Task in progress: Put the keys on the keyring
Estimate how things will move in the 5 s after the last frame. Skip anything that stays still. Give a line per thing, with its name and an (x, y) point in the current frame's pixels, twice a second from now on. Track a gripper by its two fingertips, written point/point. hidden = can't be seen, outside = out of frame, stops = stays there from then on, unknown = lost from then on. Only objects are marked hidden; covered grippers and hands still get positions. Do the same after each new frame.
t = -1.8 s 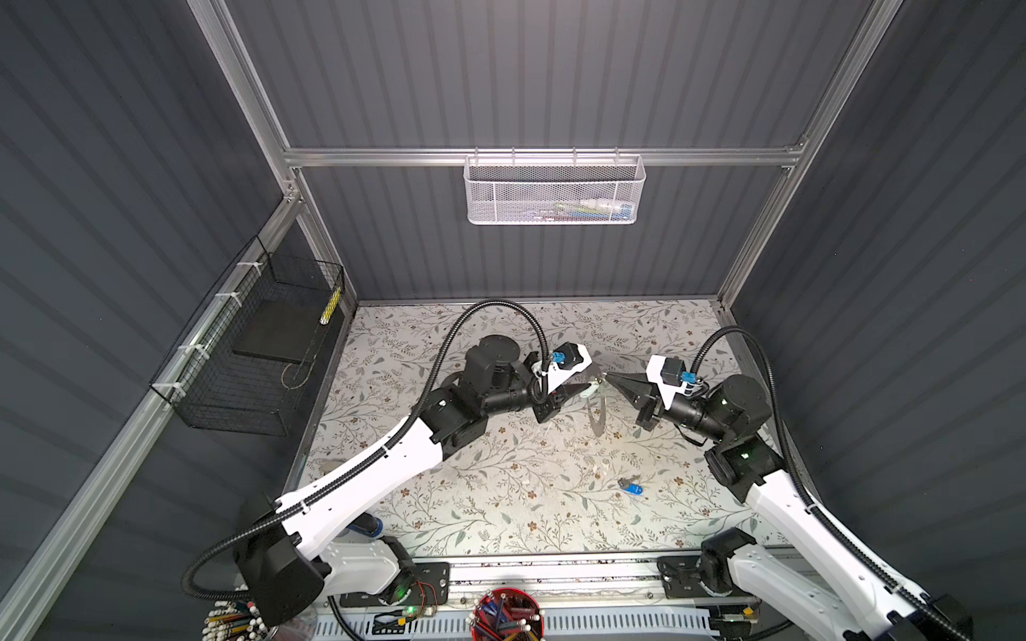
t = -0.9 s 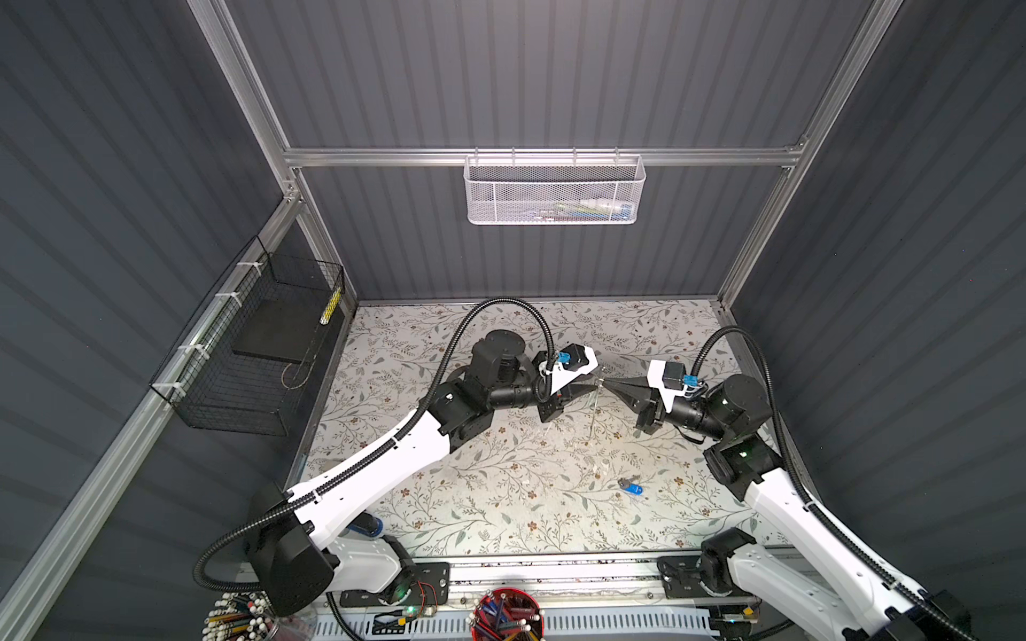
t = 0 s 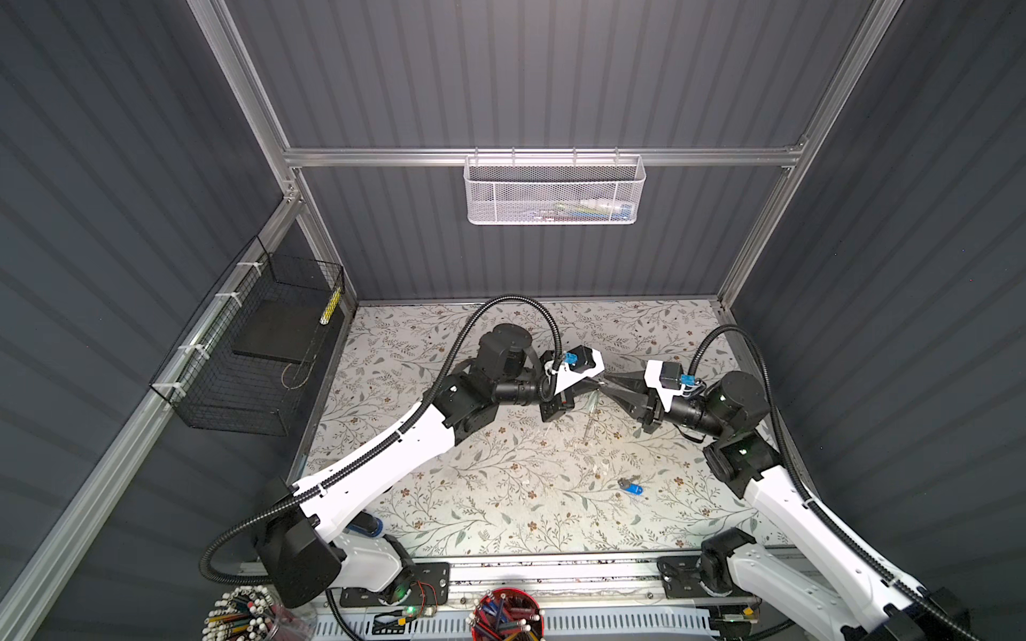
large flat metal keyring: (590, 410) (596, 402) (598, 412) (598, 410) (598, 409) (595, 397) (598, 402) (608, 395) stops
robot's left gripper: (597, 384)/(597, 385) (598, 375)/(598, 375) (597, 381)/(597, 382) (599, 382)/(599, 382) (571, 365)/(576, 386) (579, 374)/(587, 394) (593, 375)/(599, 389) (598, 383)/(599, 383) (600, 378)/(604, 388) (603, 381)/(603, 382) (599, 380)/(600, 381)
robot's right gripper: (601, 388)/(604, 377) (607, 387)/(612, 373) (605, 383)/(608, 376) (604, 382)/(604, 380) (604, 380)/(604, 379) (604, 373)/(604, 373) stops

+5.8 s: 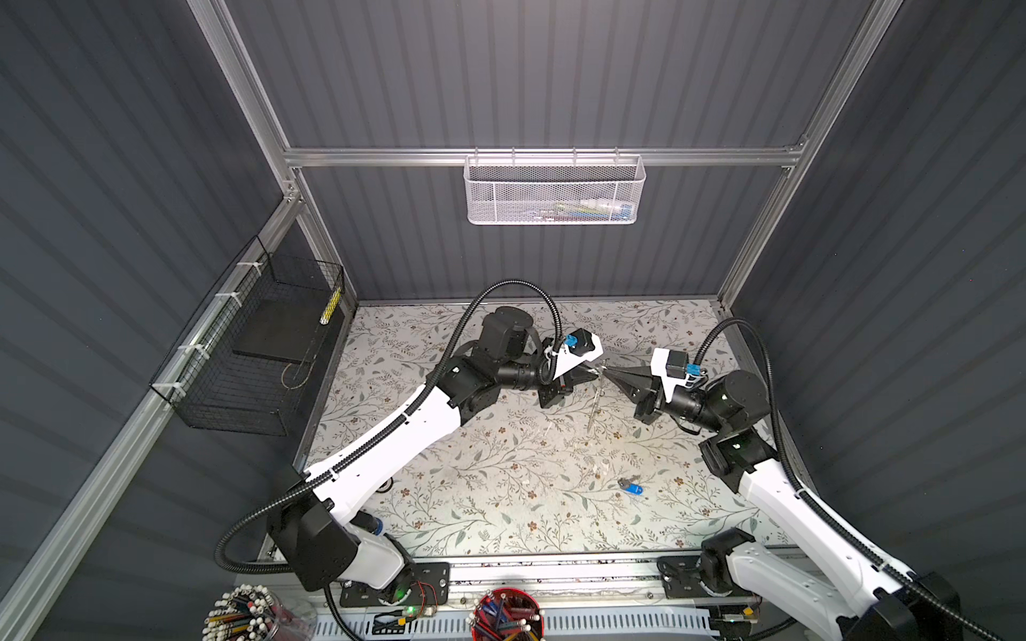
large flat metal keyring: (601, 402) (601, 402) (601, 404) (599, 406) (616, 395) (601, 405) (577, 421) (566, 423) stops
key with pale green head: (598, 378) (598, 378) (598, 379) (597, 384) (605, 387) (578, 406) (540, 429) (527, 432) stops
robot's left gripper: (596, 375)/(596, 376) (592, 374)/(592, 375) (596, 370)/(596, 371) (591, 373)/(591, 375) (618, 371)/(618, 372) (583, 404)/(584, 405) (543, 424)/(543, 425) (513, 426)/(517, 434) (520, 377)/(534, 387) (525, 371)/(549, 378) (558, 386)/(572, 393)
robot's right gripper: (604, 371)/(604, 371) (605, 370)/(605, 370) (604, 373)/(604, 373) (604, 379)/(604, 378) (637, 377)/(653, 367) (643, 394)/(661, 389) (636, 408)/(651, 408) (634, 410)/(648, 413) (623, 400)/(636, 402) (617, 395)/(627, 397) (604, 393)/(633, 398)

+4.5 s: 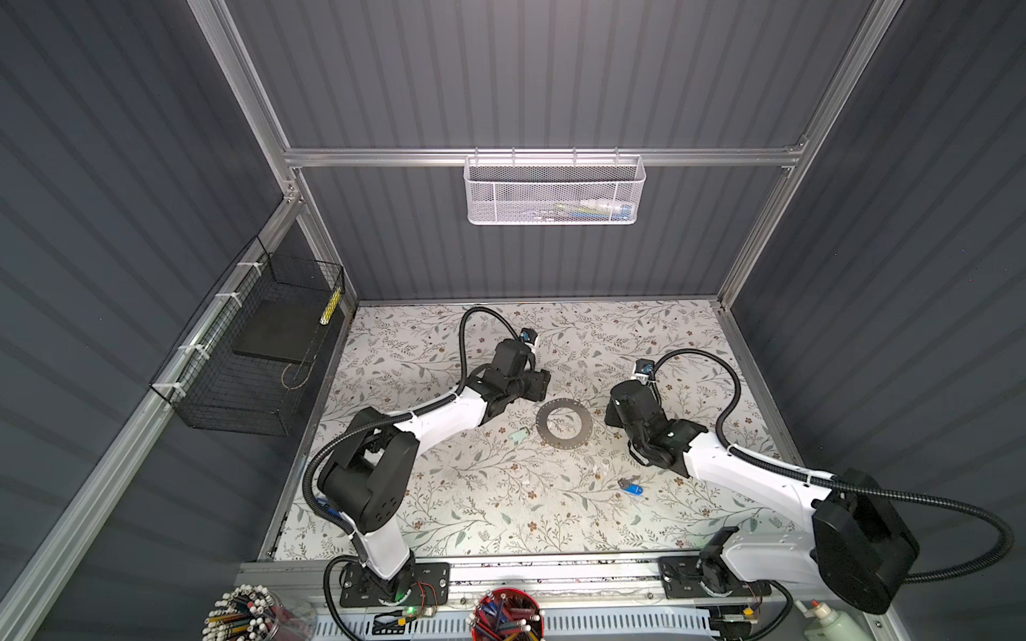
large flat metal keyring: (564, 423) (564, 423) (564, 423) (564, 423) (564, 423) (564, 421) (563, 423) (561, 423) (574, 421) (584, 425) (585, 429)
key with pale green head: (524, 433) (524, 433) (524, 433) (524, 433) (524, 433) (524, 433) (524, 433) (524, 434) (546, 447) (574, 459) (577, 462)
robot's left gripper: (525, 371)/(549, 378) (558, 386)/(572, 393) (582, 395)/(591, 401) (582, 399)/(589, 403) (585, 403)/(589, 406) (581, 399)/(590, 405) (583, 402)/(585, 403) (581, 400)/(582, 401) (587, 384)/(587, 385) (587, 400)/(587, 400) (590, 405)/(590, 405)
robot's right gripper: (617, 395)/(627, 397) (604, 393)/(633, 398) (616, 398)/(638, 406) (614, 399)/(634, 405) (615, 398)/(633, 405) (614, 398)/(633, 404) (614, 397)/(632, 404) (617, 392)/(640, 398) (610, 390)/(628, 381) (606, 412)/(609, 407) (600, 416)/(604, 406)

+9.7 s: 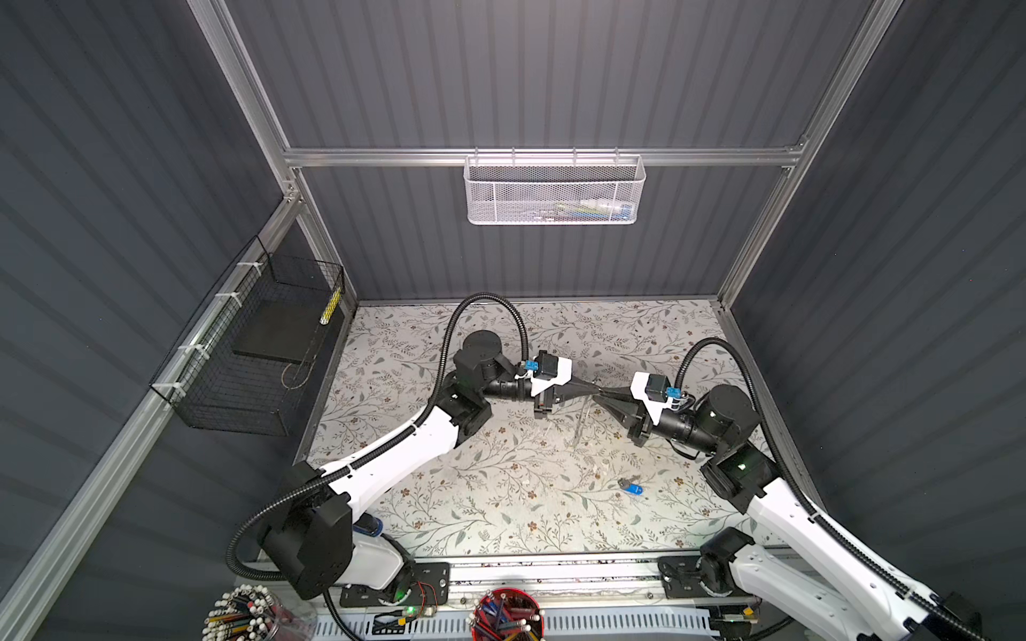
robot's left gripper: (599, 390)/(599, 390) (600, 389)/(600, 390) (600, 389)/(600, 389) (590, 378)/(590, 394) (583, 398)/(582, 408) (583, 395)/(583, 405) (584, 400)/(583, 404) (578, 394)/(578, 394) (581, 378)/(581, 378) stops

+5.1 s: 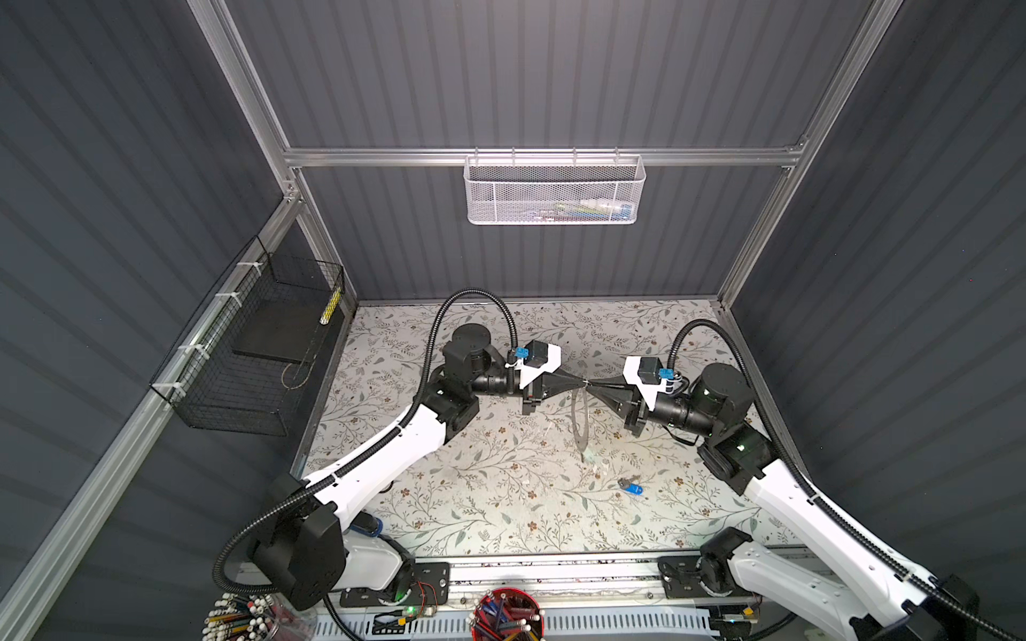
key with pale green head: (587, 457) (565, 451) (556, 456) (555, 459) (559, 460) (566, 462) (569, 463) (587, 471) (582, 467) (576, 464) (573, 463)
robot's left gripper: (585, 383)/(585, 384) (583, 373)/(583, 389) (576, 384)/(575, 403) (583, 394)/(582, 408) (581, 391)/(579, 405) (582, 391)/(580, 403) (582, 402)/(582, 402) (579, 406)/(579, 407) (575, 410)/(575, 410) stops
robot's right gripper: (587, 388)/(588, 383) (585, 393)/(585, 393) (587, 401)/(587, 401) (587, 404)/(587, 404) (587, 406)/(587, 406) (587, 406)/(587, 405) (587, 404)/(587, 404) (603, 397)/(615, 381) (621, 410)/(638, 409) (624, 464)/(643, 469) (613, 479)/(632, 485)

